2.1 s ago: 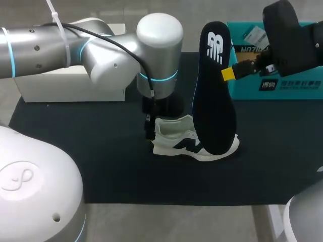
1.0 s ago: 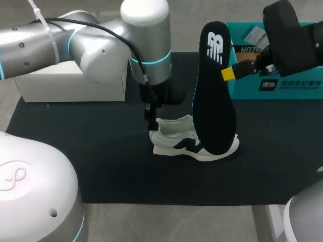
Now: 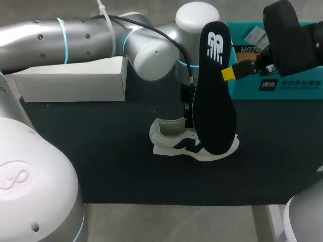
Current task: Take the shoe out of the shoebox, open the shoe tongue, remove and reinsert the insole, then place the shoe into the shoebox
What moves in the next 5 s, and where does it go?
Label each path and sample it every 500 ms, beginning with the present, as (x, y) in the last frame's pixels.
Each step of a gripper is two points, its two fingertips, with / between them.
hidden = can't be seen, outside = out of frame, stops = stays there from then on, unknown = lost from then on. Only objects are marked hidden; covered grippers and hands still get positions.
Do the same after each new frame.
white sneaker: (194, 139) (194, 139) (194, 138) (193, 135) (184, 127) (177, 124) (176, 121) (177, 119) (177, 116) (176, 117) (176, 119)
robot's left gripper: (190, 108)/(190, 128) (188, 119)/(187, 129) (188, 126)/(188, 127) (188, 125)/(188, 125) (178, 113)/(178, 114) (177, 112)/(177, 112) (177, 110)/(176, 110) (183, 109)/(182, 109) (181, 106)/(181, 105) (181, 108)/(181, 108) (186, 112)/(184, 112)

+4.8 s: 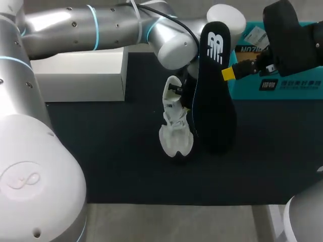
black and blue insole: (215, 90) (215, 90) (215, 90) (215, 90) (215, 90) (219, 79) (226, 64) (230, 60) (229, 56) (219, 53) (210, 55)
robot's left gripper: (183, 111)/(183, 110) (194, 111)/(182, 109) (203, 101)/(179, 98) (203, 94)/(179, 92) (202, 94)/(178, 93) (203, 93)/(179, 92) (205, 60)/(182, 70) (195, 43)/(179, 59) (192, 38)/(183, 57) (201, 42)/(196, 60) (207, 49)/(203, 62)
robot's right gripper: (224, 77)/(224, 77) (224, 77)/(224, 77) (224, 77)/(224, 77) (224, 77)/(224, 77) (224, 77)/(225, 77) (225, 75)/(225, 75) (241, 46)/(241, 47) (245, 45)/(245, 46) (242, 41)/(242, 41) (231, 34)/(231, 35) (218, 38)/(219, 38)

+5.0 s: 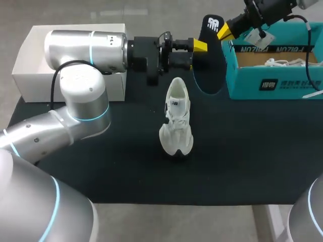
black and blue insole: (210, 55) (209, 52) (206, 48) (195, 44) (187, 43) (185, 44) (183, 45) stops
robot's left gripper: (207, 49)/(203, 62) (208, 60)/(208, 61) (205, 57)/(205, 58) (194, 50)/(194, 51) (187, 49)/(186, 50) (184, 51)/(184, 51) (182, 50)/(182, 51) stops
robot's right gripper: (218, 38)/(219, 38) (216, 34)/(216, 34) (217, 24)/(222, 32) (224, 18)/(231, 34) (231, 19)/(235, 37) (231, 32)/(235, 51) (247, 42)/(251, 59) (253, 45)/(255, 63) (241, 39)/(240, 58) (234, 34)/(234, 54) (234, 34)/(234, 54)

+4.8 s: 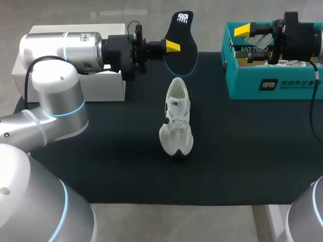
black and blue insole: (181, 45) (179, 45) (177, 45) (176, 46) (177, 48) (179, 53) (179, 56) (181, 58) (184, 58) (187, 59) (191, 62)
robot's left gripper: (180, 50)/(180, 51) (179, 47)/(179, 48) (175, 42)/(175, 43) (175, 40)/(175, 42) (176, 37)/(176, 38) (178, 39)/(178, 39) (178, 39)/(178, 39) (179, 42)/(179, 41) (184, 49)/(184, 48) (186, 47)/(186, 46) (190, 48)/(190, 47)
robot's right gripper: (234, 34)/(234, 54) (234, 34)/(234, 54) (234, 34)/(234, 54) (234, 34)/(234, 54) (234, 34)/(234, 54) (234, 34)/(234, 54) (234, 34)/(234, 54) (234, 34)/(234, 54) (220, 22)/(231, 40) (209, 22)/(231, 36) (195, 24)/(223, 35)

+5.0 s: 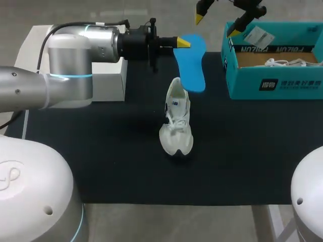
black and blue insole: (191, 62) (192, 63) (192, 65) (192, 65) (192, 65) (189, 64) (184, 62) (182, 60) (181, 58) stops
robot's left gripper: (190, 48)/(190, 47) (192, 49)/(192, 47) (191, 50)/(191, 49) (191, 49)/(191, 48) (191, 49)/(191, 48) (189, 48)/(189, 47) (184, 47)/(184, 46) (181, 44)/(181, 43) stops
robot's right gripper: (195, 24)/(223, 35) (180, 32)/(212, 38) (177, 35)/(210, 36) (176, 35)/(209, 36) (177, 34)/(210, 36) (175, 30)/(207, 35) (193, 29)/(220, 40) (207, 33)/(227, 48) (215, 33)/(226, 54) (218, 36)/(225, 58) (218, 49)/(221, 71)

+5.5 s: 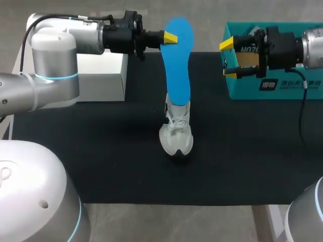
black and blue insole: (178, 60) (176, 57) (177, 46) (177, 41) (178, 37) (179, 35) (180, 36) (184, 40) (191, 46) (199, 47) (200, 48)
robot's left gripper: (177, 42)/(177, 41) (175, 41)/(175, 41) (175, 35)/(175, 35) (175, 33)/(175, 34) (176, 35)/(176, 36) (176, 35)/(176, 36) (175, 34)/(175, 35) (179, 44)/(179, 45) (192, 53)/(192, 54) (198, 52)/(198, 53) (199, 52)/(199, 56)
robot's right gripper: (220, 48)/(223, 71) (219, 48)/(222, 71) (219, 47)/(221, 70) (220, 49)/(221, 71) (219, 51)/(220, 74) (218, 53)/(219, 76) (217, 51)/(217, 74) (215, 46)/(216, 69) (207, 44)/(209, 61) (203, 49)/(204, 58) (203, 53)/(203, 54)

